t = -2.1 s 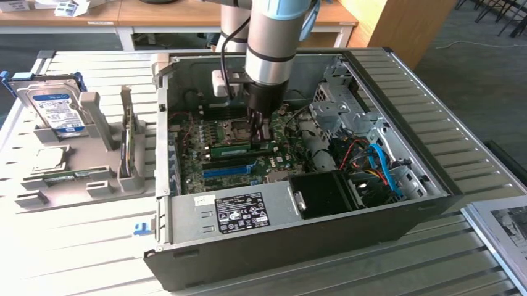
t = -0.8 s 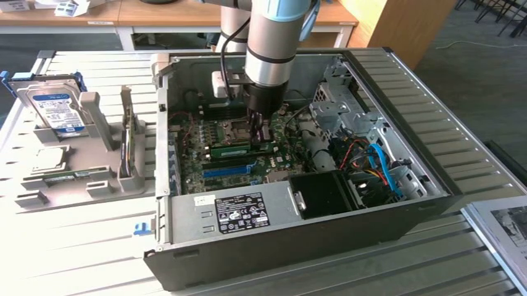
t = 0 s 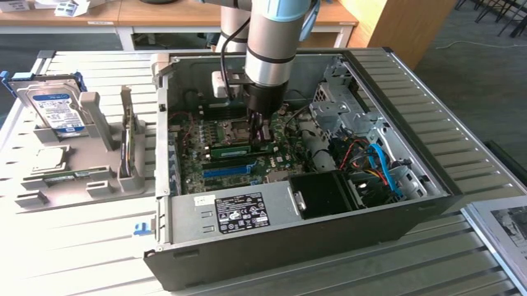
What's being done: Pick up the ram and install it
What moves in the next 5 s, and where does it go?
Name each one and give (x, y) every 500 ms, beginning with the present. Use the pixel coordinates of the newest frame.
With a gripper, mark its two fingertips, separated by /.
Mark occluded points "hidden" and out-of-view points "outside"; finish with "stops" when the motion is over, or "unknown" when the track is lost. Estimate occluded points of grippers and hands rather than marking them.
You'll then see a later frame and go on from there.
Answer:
black robot gripper: (256, 151)/(254, 145) (256, 151)/(254, 145) (256, 151)/(254, 144) (256, 150)/(254, 144) (256, 149)/(254, 142) (257, 146)/(254, 139) (258, 143)/(254, 136) (259, 140)/(254, 133) (259, 137)/(255, 130) (260, 132)/(256, 126) (261, 127)/(256, 123)

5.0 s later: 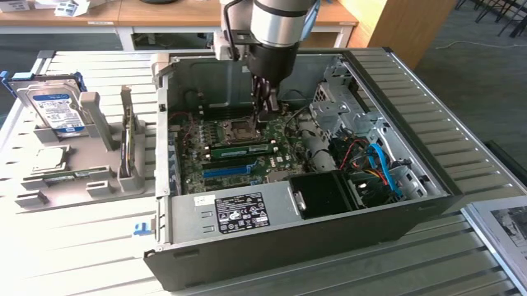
black robot gripper: (261, 127)/(256, 123) (262, 124)/(256, 120) (263, 120)/(257, 117) (263, 117)/(257, 115) (264, 112)/(257, 112) stops

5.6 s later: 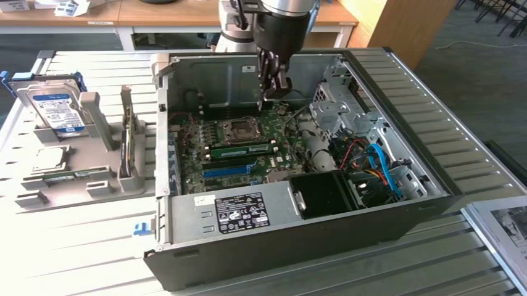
black robot gripper: (267, 109)/(260, 110) (273, 109)/(266, 109) (278, 108)/(271, 108) (282, 107)/(276, 107) (287, 107)/(280, 107) (286, 109)/(279, 109) (285, 111)/(279, 111) (285, 114)/(278, 114) (284, 118)/(278, 117) (283, 121)/(277, 119) (282, 125)/(277, 122)

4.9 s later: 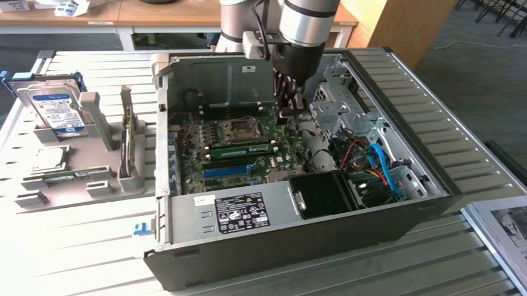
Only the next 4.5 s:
black robot gripper: (282, 124)/(277, 122) (282, 127)/(276, 124) (281, 130)/(276, 127) (280, 133)/(275, 129) (280, 134)/(275, 130) (280, 134)/(275, 130) (279, 136)/(275, 131) (279, 137)/(275, 133) stops

